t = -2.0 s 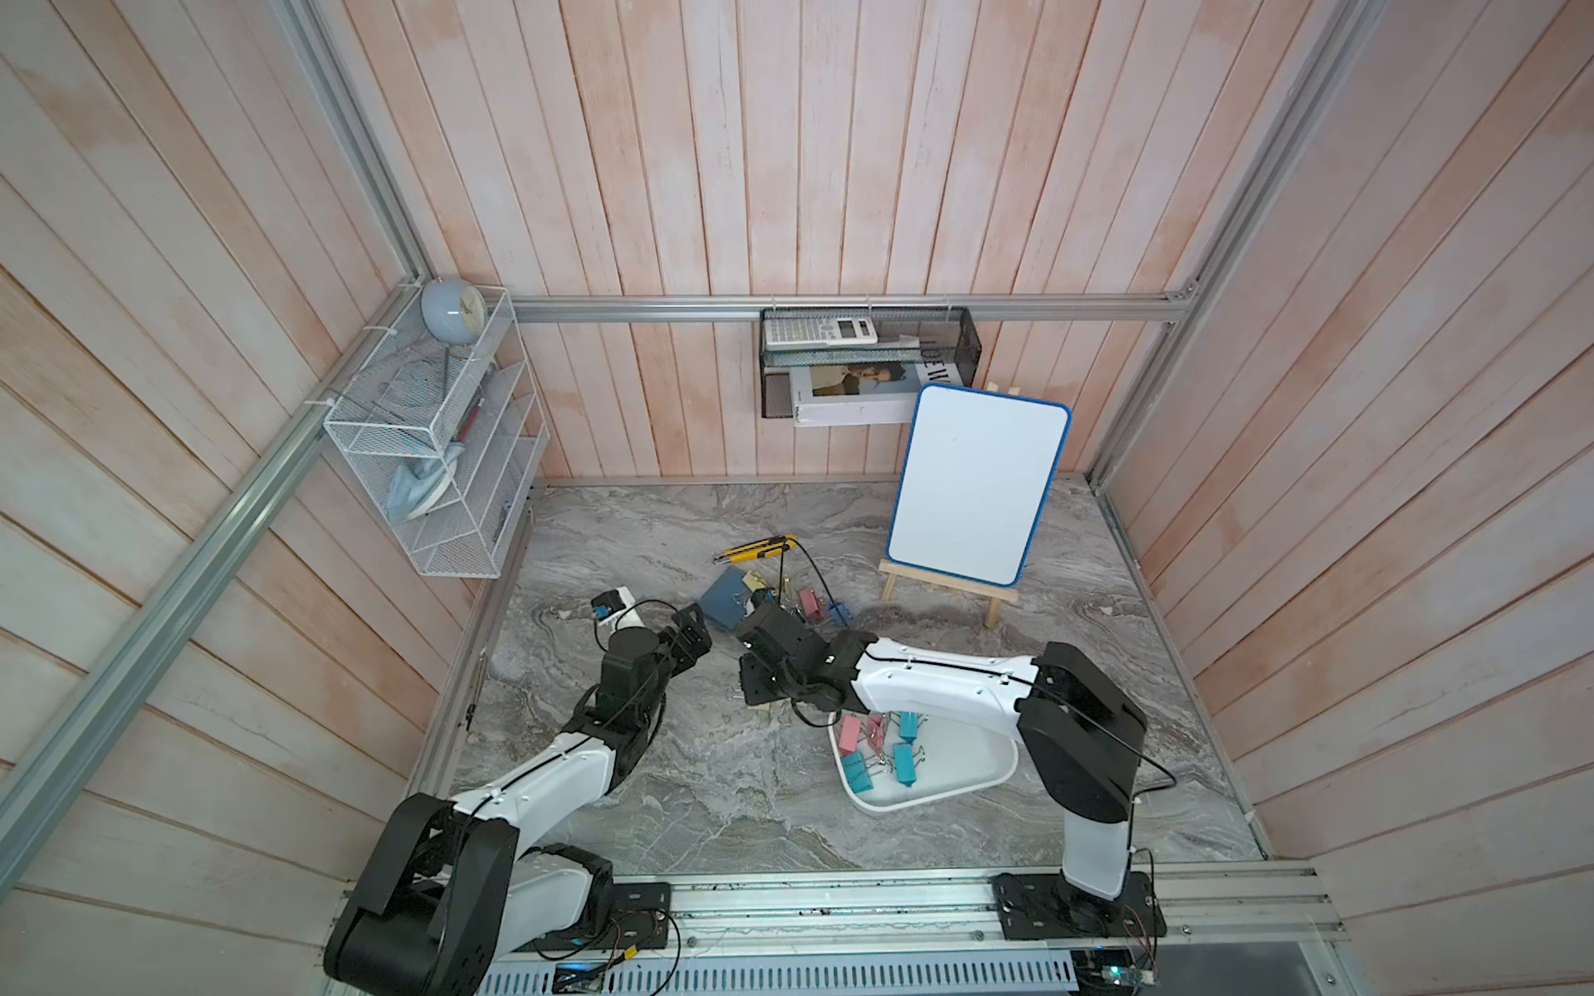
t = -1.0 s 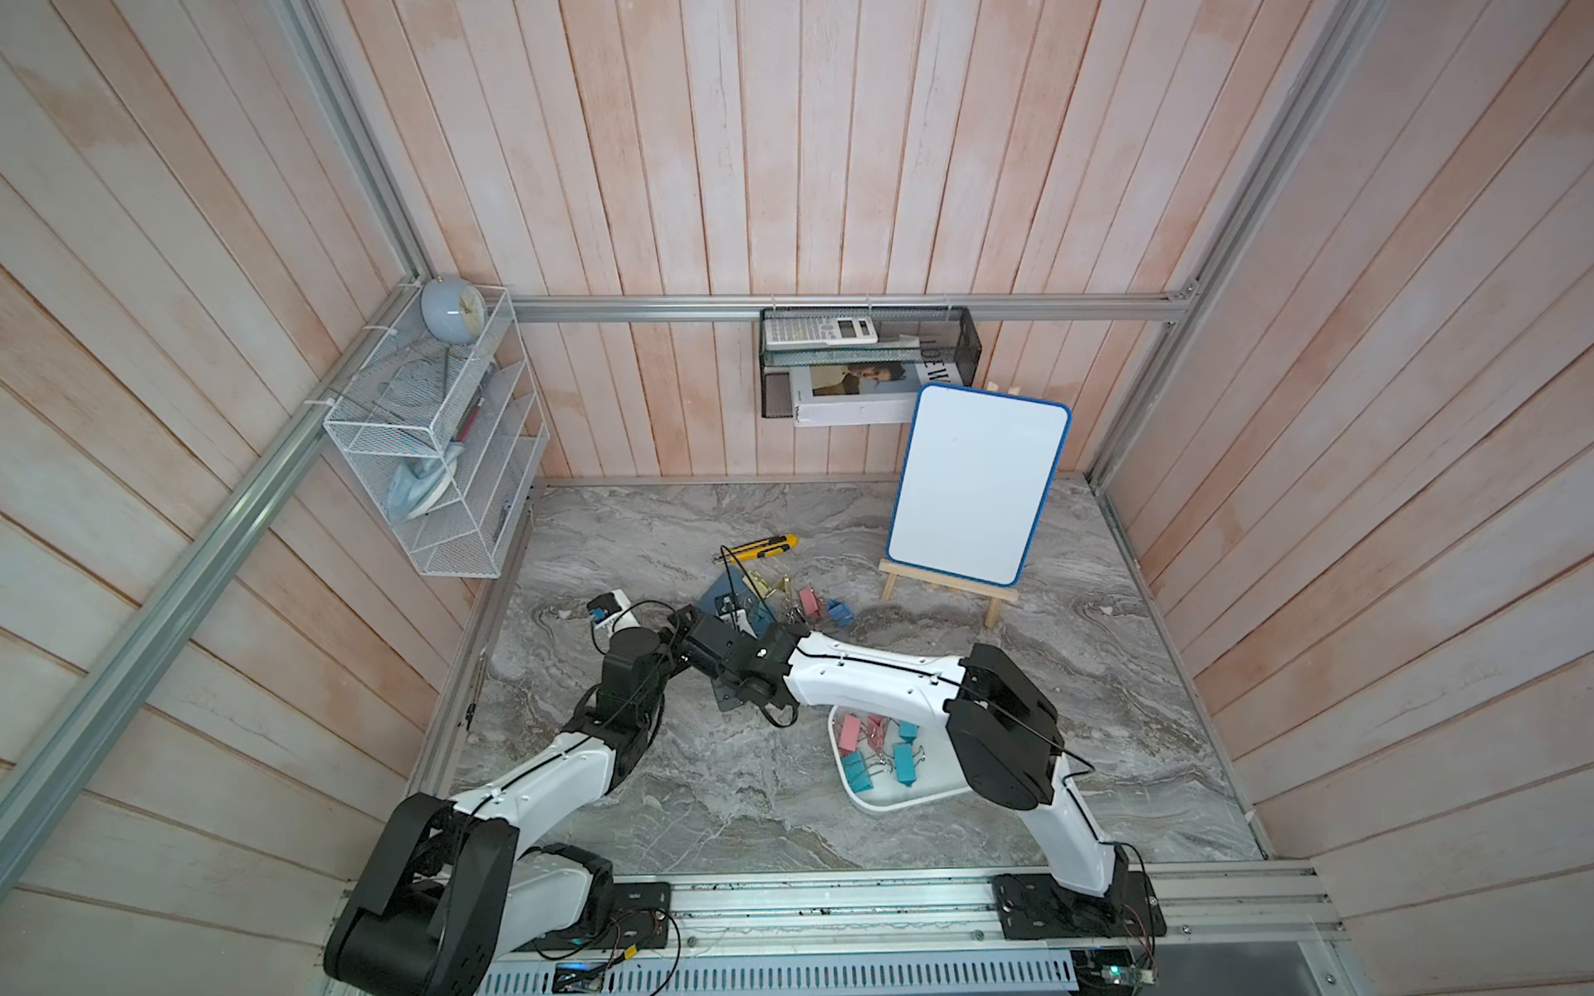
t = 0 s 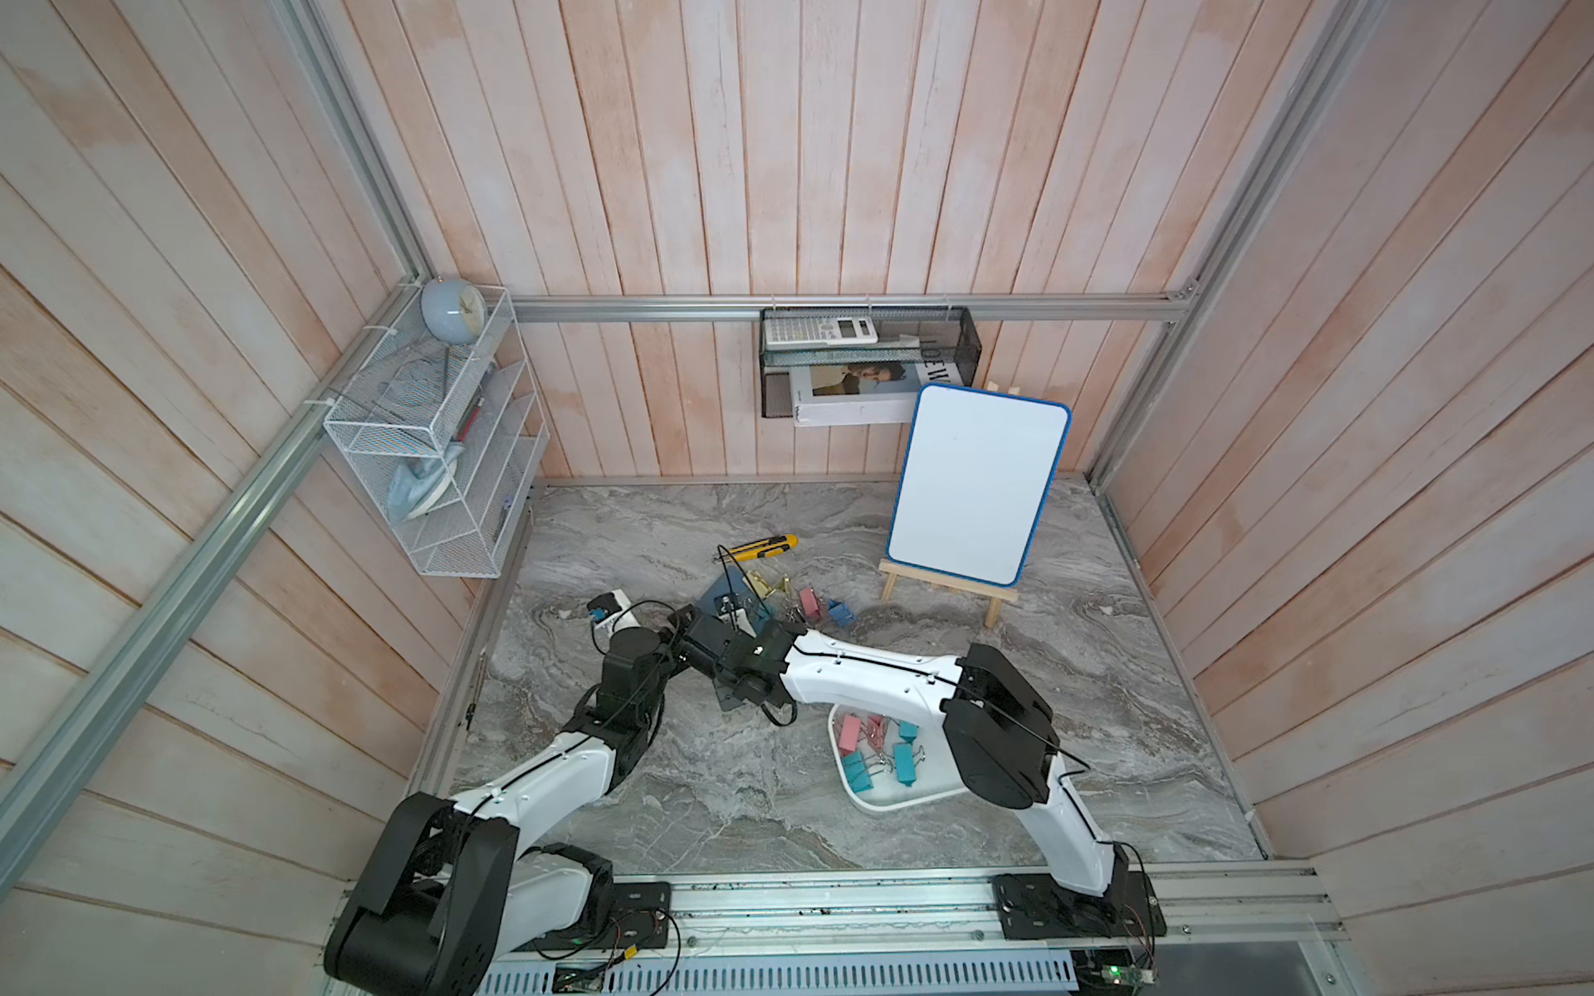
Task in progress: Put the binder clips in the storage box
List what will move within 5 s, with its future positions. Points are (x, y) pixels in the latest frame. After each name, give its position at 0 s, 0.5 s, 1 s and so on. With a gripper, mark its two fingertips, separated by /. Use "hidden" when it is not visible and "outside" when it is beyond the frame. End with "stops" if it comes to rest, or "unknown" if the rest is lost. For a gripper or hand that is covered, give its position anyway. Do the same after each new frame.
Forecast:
yellow binder clip: hidden hidden (867, 653) (947, 670) hidden hidden (939, 727) stops
robot's left gripper: (646, 638)/(692, 609) (657, 633)/(702, 608) (677, 629)/(720, 608) (681, 632)/(725, 612) (682, 633)/(725, 613) (690, 627)/(732, 608) (776, 587)/(803, 584) (770, 614)/(790, 614) (771, 607)/(793, 616) (773, 620)/(793, 629) (775, 633)/(782, 635)
robot's right gripper: (744, 674)/(748, 673) (766, 649)/(769, 648) (888, 639)/(891, 639) (981, 683)/(984, 683) (959, 709)/(962, 710) (941, 703)/(961, 710) (961, 674)/(986, 679) (944, 684)/(969, 687) stops

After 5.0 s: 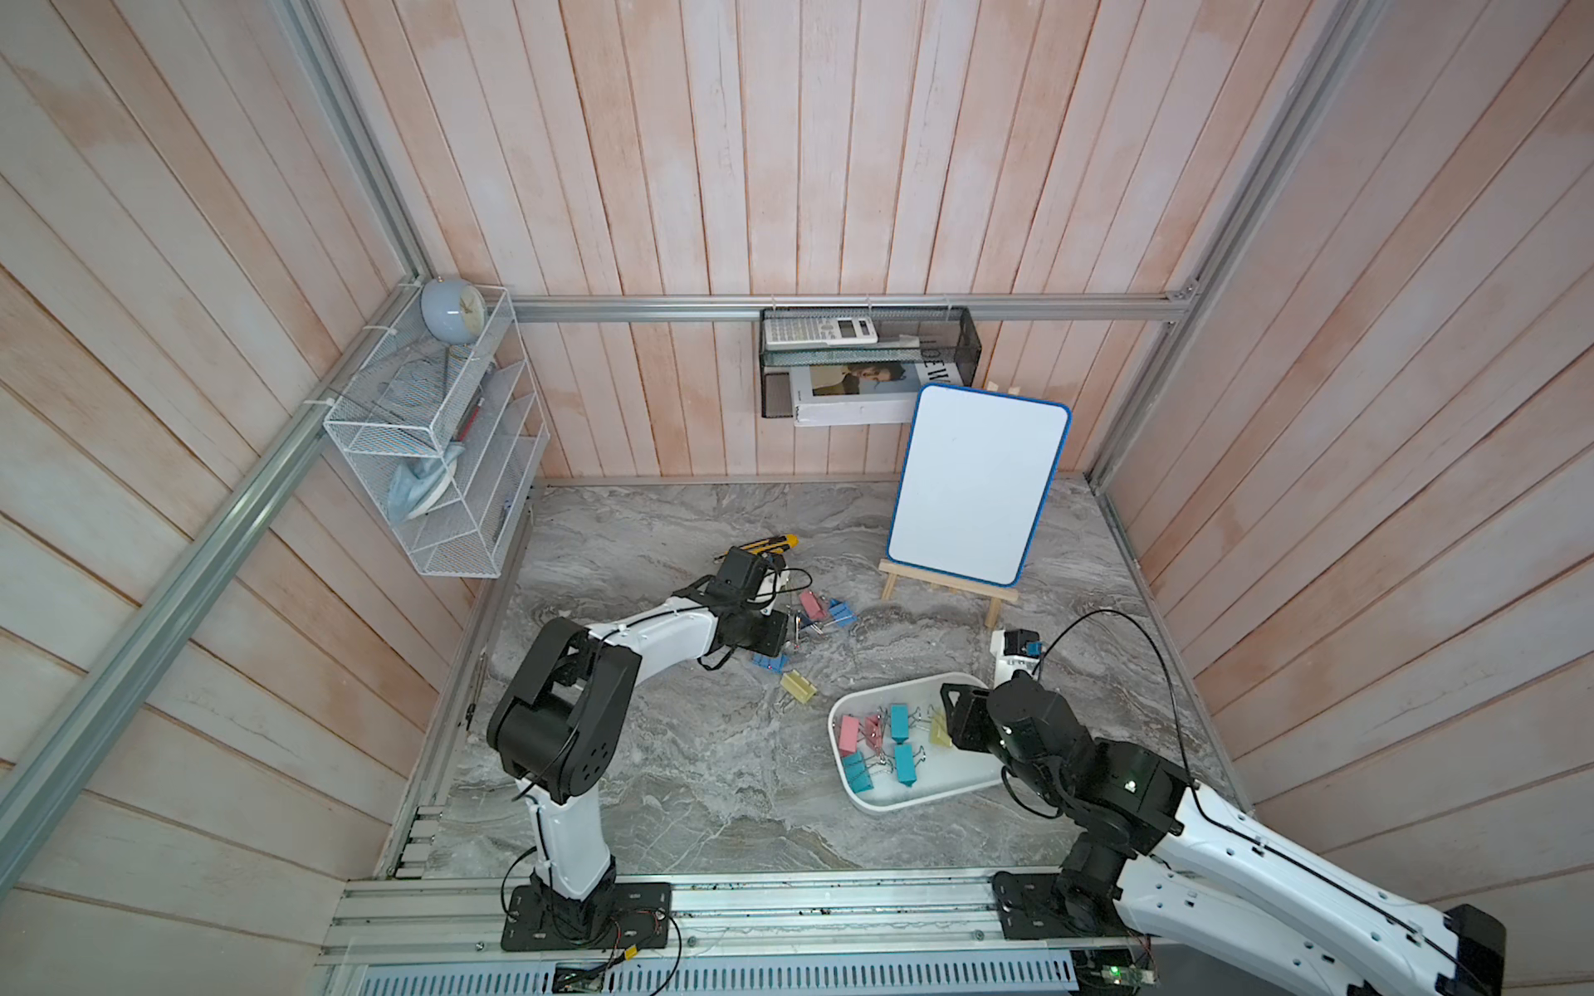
blue binder clip: (772, 662) (780, 660) (794, 625) (895, 705) (924, 742) (940, 764) stops
robot's left gripper: (775, 633)/(782, 635) (777, 633)/(785, 633) (788, 596)/(796, 597) (913, 671)/(921, 677) (962, 726)/(971, 735) (950, 713)/(975, 739) (759, 586)/(788, 584) (629, 630)/(675, 600) (635, 635)/(681, 606) stops
robot's right gripper: (942, 687)/(968, 691) (940, 684)/(966, 689) (960, 662)/(986, 677) (982, 663)/(1005, 683) (1015, 679)/(1037, 701) (1003, 679)/(1026, 701) (883, 642)/(912, 644) (767, 683)/(792, 661) (785, 717)/(809, 693) stops

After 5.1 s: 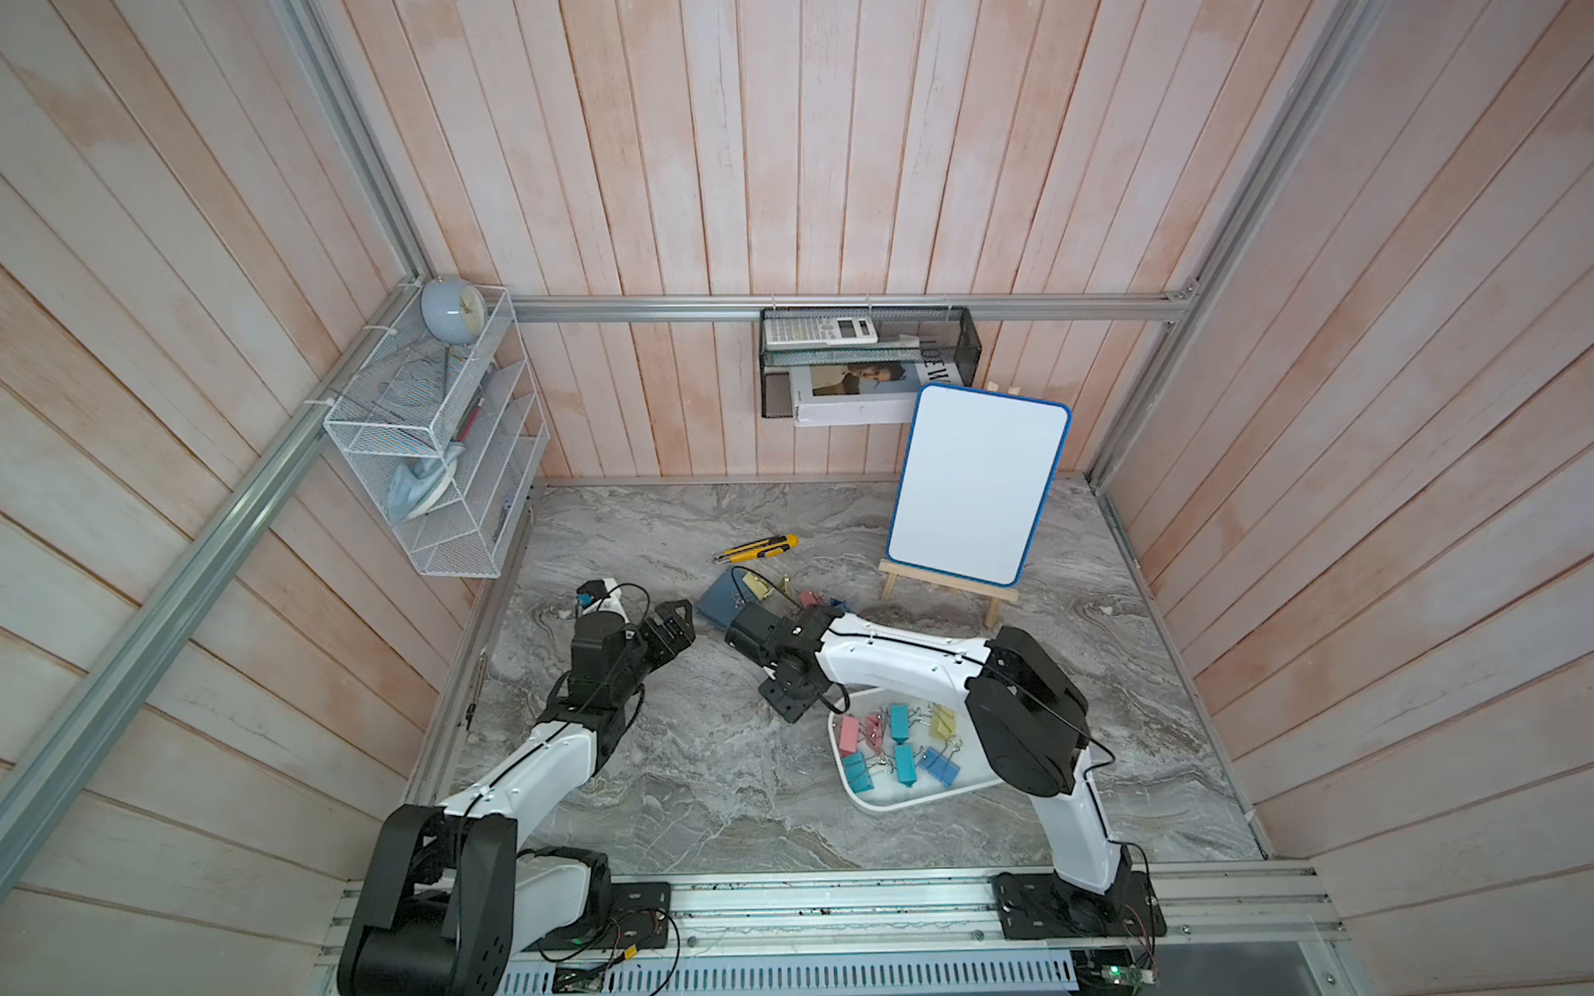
robot's right gripper: (786, 704)/(808, 682) (780, 705)/(798, 687) (785, 700)/(798, 688) (775, 708)/(805, 681) (778, 710)/(802, 692) (781, 714)/(805, 697) (783, 712)/(802, 700) (803, 682)/(823, 672) (947, 691)/(971, 690) (952, 722)/(980, 724) (901, 639)/(938, 638)

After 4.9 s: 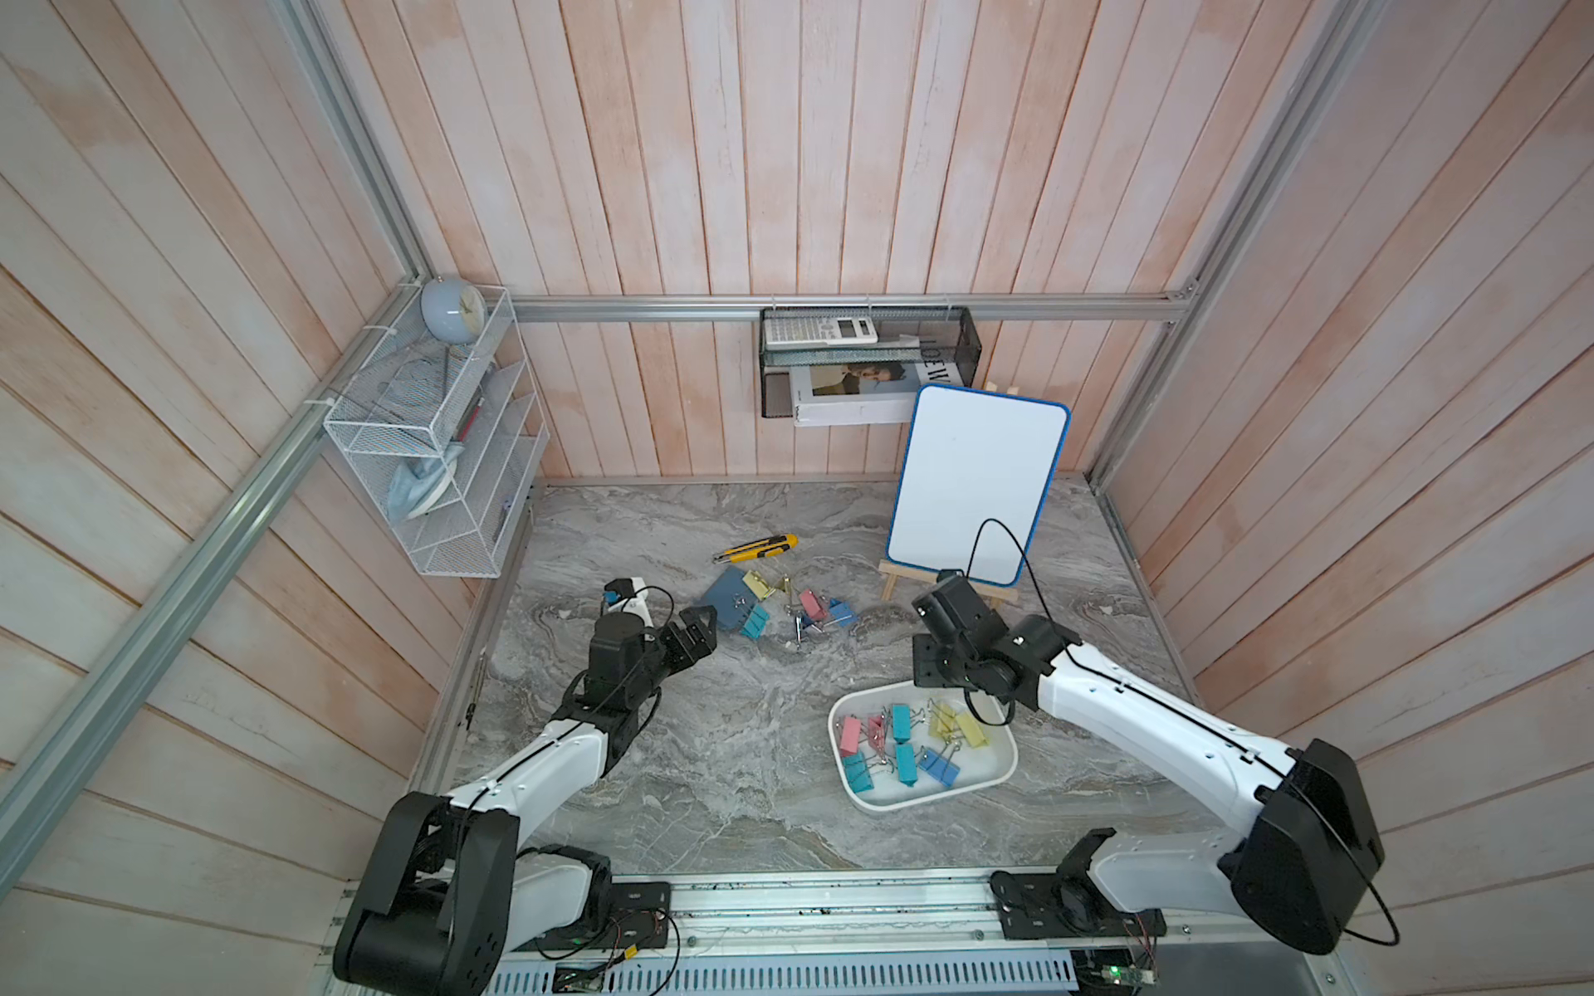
blue binder clip: (837, 613) hidden hidden hidden hidden hidden hidden hidden hidden (954, 745) (954, 745)
robot's right gripper: (916, 659)/(954, 659) (826, 613)/(862, 611) (822, 604)/(855, 601) (826, 608)/(855, 605) (835, 608)/(855, 606) (866, 601)/(889, 600) (950, 670)/(975, 672) (955, 722)/(979, 725) (939, 697)/(978, 703) (834, 615)/(869, 613) (779, 621)/(815, 614)

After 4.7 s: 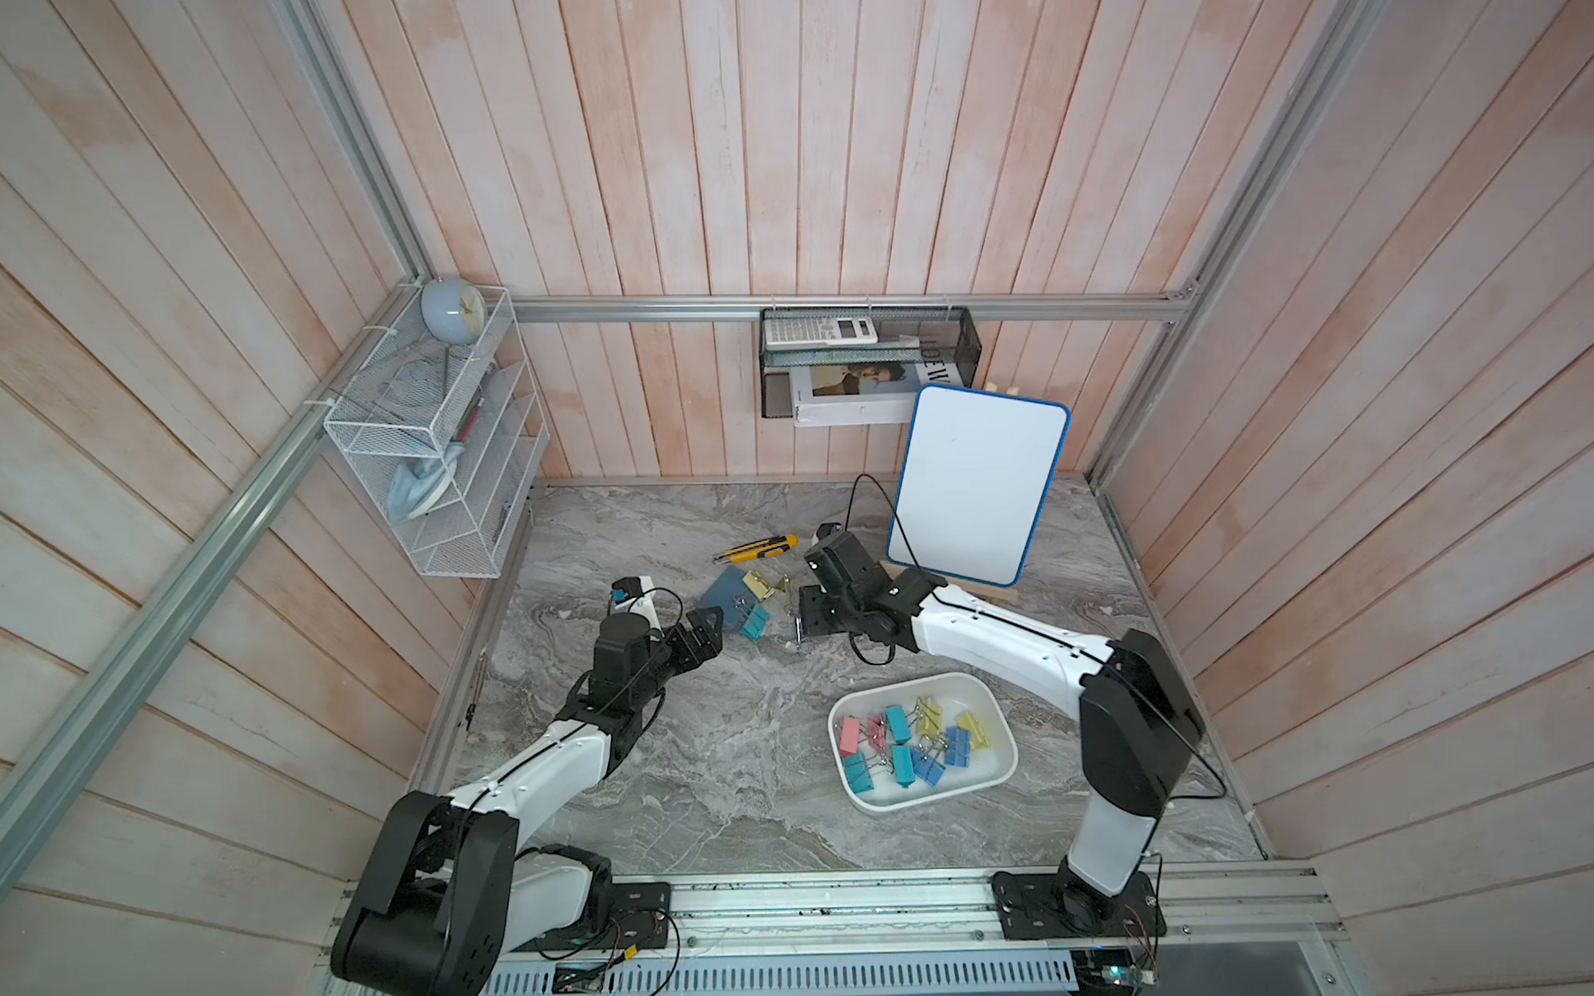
dark blue binder clip: (804, 630) hidden hidden hidden (817, 655) hidden hidden hidden (887, 627) hidden hidden
robot's right gripper: (799, 608)/(830, 604) (779, 630)/(814, 623) (783, 640)/(815, 631) (789, 642)/(809, 635) (819, 628)/(840, 623) (820, 664)/(838, 656) (828, 668)/(832, 666) (842, 630)/(846, 628) (936, 696)/(940, 695) (961, 734)/(972, 734) (913, 675)/(936, 673)

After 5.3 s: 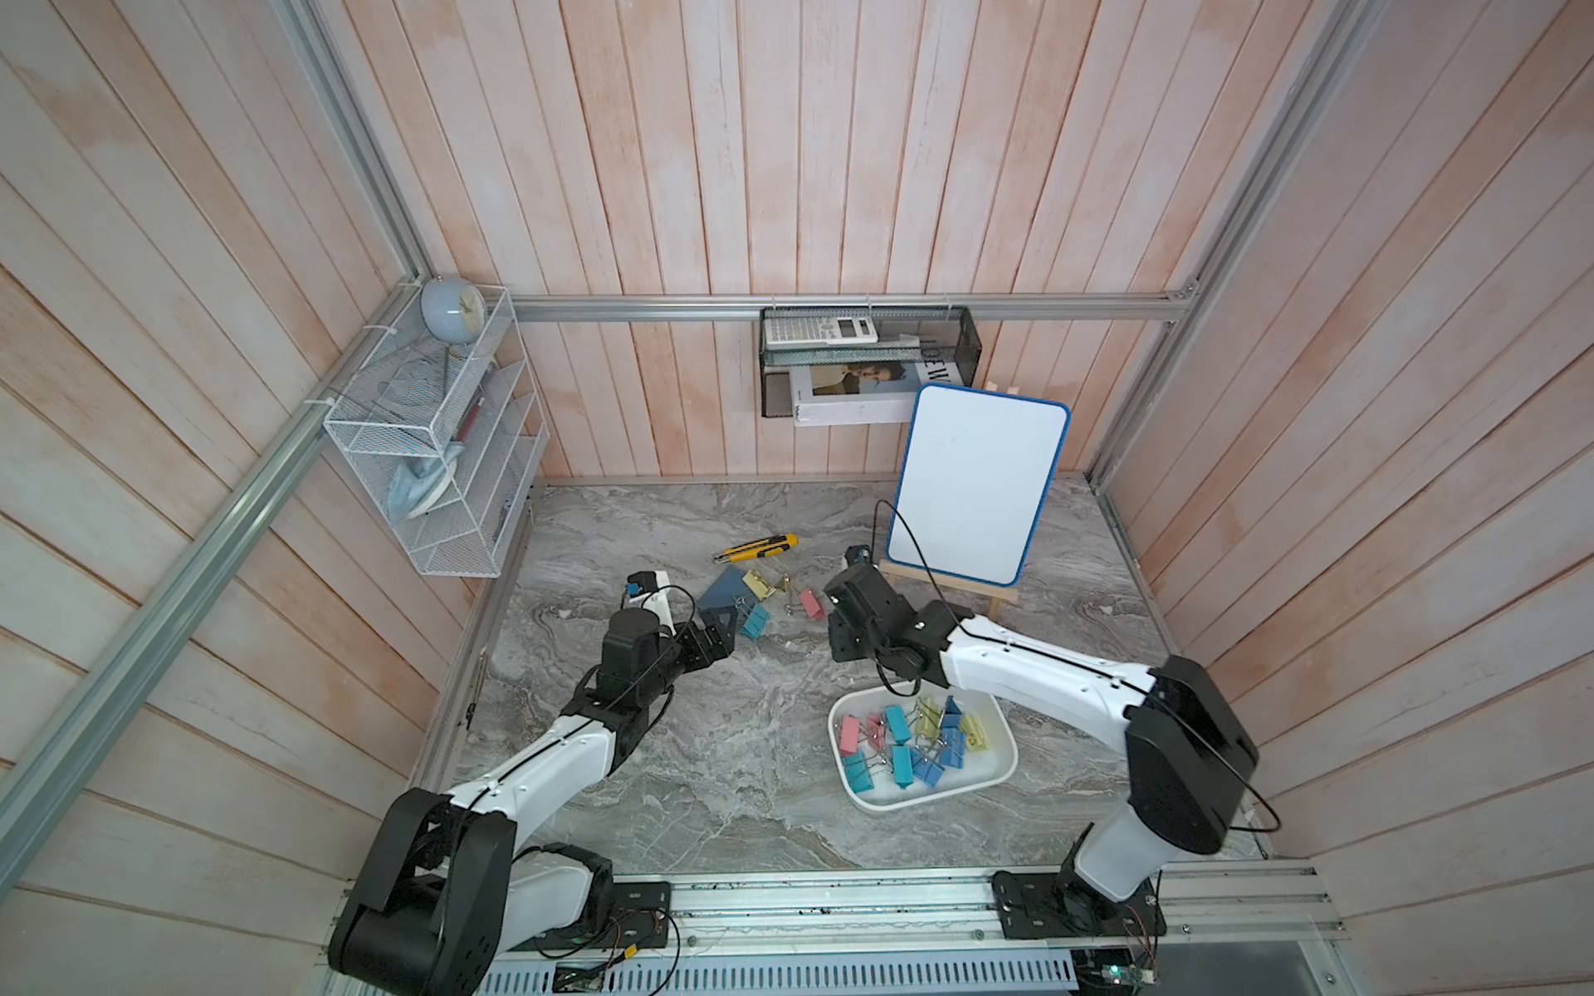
pink binder clip: (809, 605) hidden hidden (859, 620) (910, 718) (919, 739) stops
teal binder clip: (755, 620) (755, 620) (755, 620) (755, 620) (755, 620) (755, 620) (755, 620) (756, 621) (765, 625) (775, 630) (869, 728)
robot's left gripper: (688, 626)/(736, 612) (689, 627)/(737, 613) (692, 627)/(739, 613) (699, 629)/(746, 616) (696, 629)/(742, 614) (693, 629)/(741, 614) (716, 620)/(745, 613) (736, 606)/(754, 600) (747, 607)/(754, 604) (761, 613)/(763, 612) (887, 717)/(889, 719)
robot's right gripper: (837, 626)/(859, 623) (805, 594)/(824, 590) (823, 594)/(826, 593) (867, 610)/(870, 609) (925, 714)/(928, 713) (913, 710)/(935, 707) (859, 627)/(885, 626) (870, 636)/(897, 635) (874, 640)/(903, 639) (911, 626)/(936, 638) (941, 624)/(970, 643)

